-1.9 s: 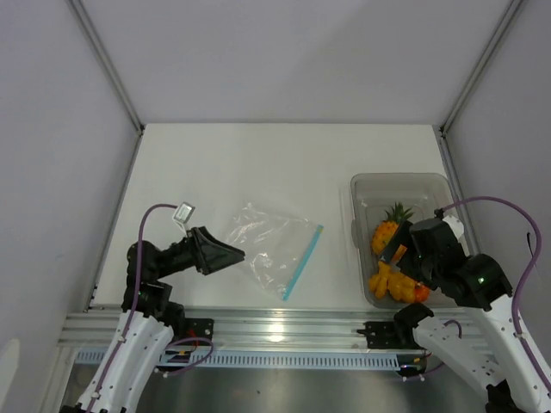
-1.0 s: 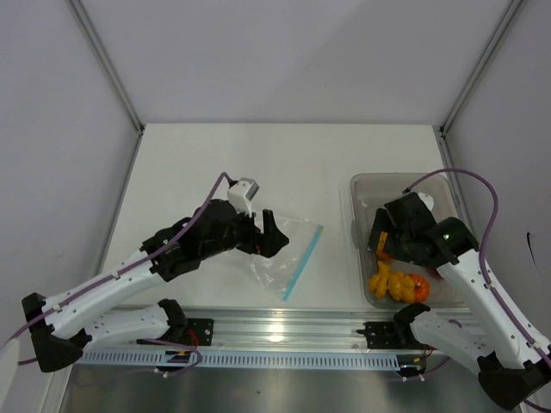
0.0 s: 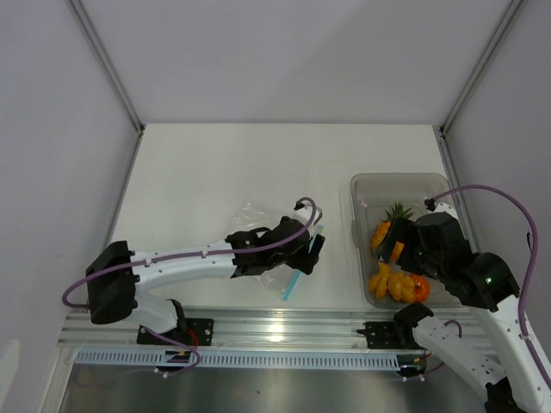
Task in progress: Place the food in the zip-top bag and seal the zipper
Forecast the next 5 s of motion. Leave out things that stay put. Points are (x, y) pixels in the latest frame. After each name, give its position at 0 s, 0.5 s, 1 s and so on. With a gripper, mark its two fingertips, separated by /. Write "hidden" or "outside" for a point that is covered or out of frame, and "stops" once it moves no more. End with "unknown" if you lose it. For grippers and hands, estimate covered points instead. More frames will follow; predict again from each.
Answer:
clear zip-top bag with blue zipper: (272, 249) (272, 249) (272, 249) (265, 245) (263, 244) (263, 243) (263, 243) (263, 243) (262, 241) (296, 241) (298, 242)
robot's left gripper: (297, 247)/(317, 259) (294, 259)/(308, 269) (292, 264)/(303, 271) (295, 265)/(295, 265) (282, 254)/(301, 265) (281, 265)/(295, 275) (281, 262)/(291, 269) (282, 262)/(287, 266) (283, 261)/(283, 261) (311, 248)/(311, 248) (315, 248)/(315, 248)
robot's right gripper: (377, 249)/(410, 260) (376, 253)/(408, 263) (375, 255)/(406, 266) (371, 258)/(403, 269) (364, 258)/(395, 267) (365, 258)/(395, 268) (365, 259)/(395, 268) (365, 259)/(395, 268) (361, 256)/(391, 266) (342, 241)/(365, 252) (336, 239)/(351, 250)

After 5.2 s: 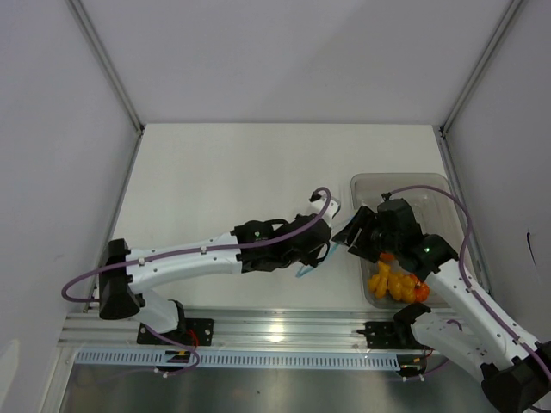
clear zip-top bag with blue zipper: (297, 242) (298, 245) (297, 245) (295, 243) (290, 247) (284, 239) (287, 230) (290, 229) (292, 229) stops
robot's left gripper: (317, 247)/(317, 247) (317, 243)/(318, 244) (306, 234)/(322, 243) (293, 216)/(293, 216) (279, 222)/(279, 222) (283, 221)/(283, 221) (287, 212)/(287, 212) (291, 212)/(291, 212) (293, 214)/(293, 214) stops
robot's right gripper: (334, 238)/(349, 249) (333, 239)/(333, 239) (328, 235)/(328, 235) (331, 238)/(331, 238) (326, 233)/(328, 233) (320, 221)/(341, 222) (390, 196)/(416, 212) (395, 204)/(419, 223) (395, 202)/(417, 219) (390, 210)/(407, 223) (398, 217)/(398, 217)

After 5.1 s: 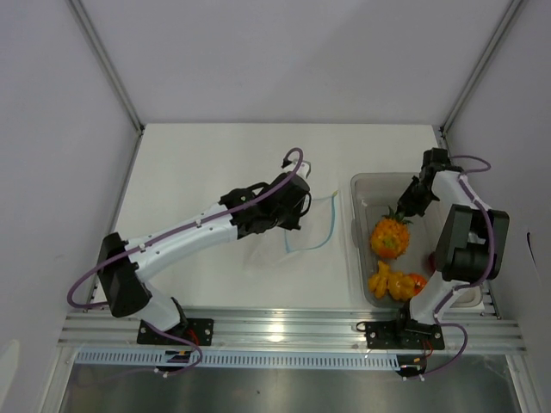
clear zip-top bag with blue zipper: (294, 231) (297, 235) (299, 239) (302, 242) (304, 243) (301, 243) (301, 243) (306, 242) (307, 240) (315, 243) (319, 246)
toy pineapple: (391, 232) (374, 219) (357, 205) (346, 197) (344, 202) (337, 212) (337, 219) (342, 227) (336, 231) (338, 236) (340, 239)
robot's left gripper: (296, 217)/(296, 217) (305, 211)/(305, 211) (308, 224)/(308, 224) (313, 225)/(313, 225) (317, 221)/(317, 221) (309, 225)/(309, 225) (308, 225)/(308, 225) (311, 216)/(311, 216) (318, 214)/(318, 214) (329, 217)/(329, 217) (329, 224)/(329, 224)
robot's right gripper: (399, 215)/(399, 215) (400, 165)/(401, 166) (367, 150)/(367, 150) (359, 157)/(359, 157) (364, 168)/(364, 168) (353, 178)/(354, 179) (358, 187)/(359, 188) (361, 196)/(361, 196) (341, 198)/(341, 198) (339, 202)/(340, 202) (331, 207)/(339, 204)

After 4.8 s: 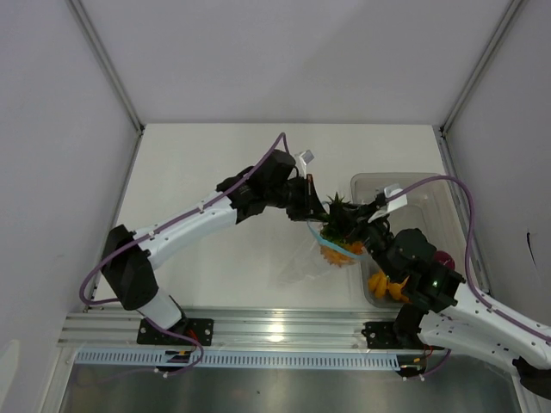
clear zip-top bag with blue zipper: (319, 246) (319, 245) (319, 242) (320, 240) (325, 233) (328, 227) (317, 231) (304, 233) (308, 234) (311, 236) (314, 226)
toy pineapple: (340, 236) (338, 245) (315, 245) (320, 247) (326, 243) (329, 241) (320, 246) (306, 243) (305, 242) (304, 242) (308, 234)
robot's left gripper: (329, 220)/(329, 220) (331, 227)/(331, 227) (330, 223)/(330, 223) (330, 221)/(330, 221) (330, 220)/(330, 220) (314, 207)/(314, 207) (292, 222)/(292, 222) (290, 220)/(290, 220) (293, 224)/(293, 224) (301, 221)/(301, 221) (303, 223)/(303, 223)
robot's right gripper: (332, 204)/(336, 202) (333, 220)/(347, 217) (377, 211)/(401, 216) (351, 252)/(371, 255) (350, 255)/(353, 256) (351, 206)/(351, 206) (338, 212)/(338, 212) (304, 217)/(324, 210) (315, 203)/(339, 201) (321, 204)/(340, 203) (335, 195)/(335, 195)

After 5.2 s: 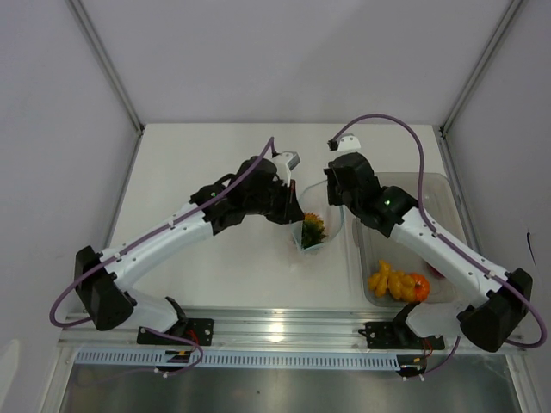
clear zip-top bag with blue zipper: (314, 223) (319, 198) (314, 209) (308, 221) (307, 227) (309, 230) (309, 231) (308, 231) (307, 233) (307, 235) (308, 238)
toy pineapple: (310, 231) (332, 208) (322, 220) (311, 233) (306, 239) (304, 239) (303, 239) (303, 240) (303, 241) stops
small orange pumpkin: (416, 287) (416, 287) (416, 287) (416, 287) (416, 287) (416, 287) (416, 287) (416, 287) (423, 286) (430, 284) (430, 284)
robot's left gripper: (304, 217)/(304, 217) (308, 195)/(308, 195) (291, 215)/(291, 215) (284, 227)/(284, 227) (292, 222)/(292, 222) (296, 218)/(296, 218) (294, 219)/(294, 219) (291, 220)/(291, 220) (290, 222)/(290, 222) (289, 225)/(289, 225) (293, 227)/(293, 227)
robot's right gripper: (332, 186)/(332, 186) (332, 163)/(332, 163) (321, 176)/(321, 176) (323, 194)/(323, 194) (313, 202)/(342, 199) (384, 208)/(416, 218) (391, 243)/(418, 260) (379, 259)/(407, 275) (373, 267)/(399, 282) (371, 238)/(394, 253) (410, 228)/(431, 246)

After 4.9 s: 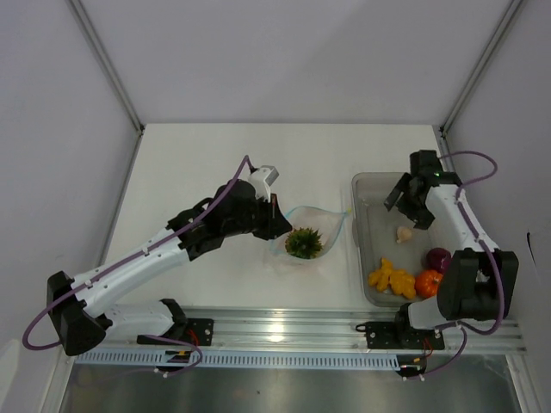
small garlic bulb: (403, 233) (403, 233) (400, 232) (392, 223) (385, 214) (345, 223) (306, 240) (287, 239) (283, 241) stops
robot's right gripper: (393, 211)/(416, 226) (400, 226)/(420, 244) (392, 226)/(408, 239) (397, 230)/(399, 232) (392, 215)/(397, 218) (342, 208)/(348, 209) (304, 246)/(312, 246) (287, 247)/(310, 245) (374, 192)/(401, 203) (383, 255)/(407, 273) (375, 260)/(395, 271)

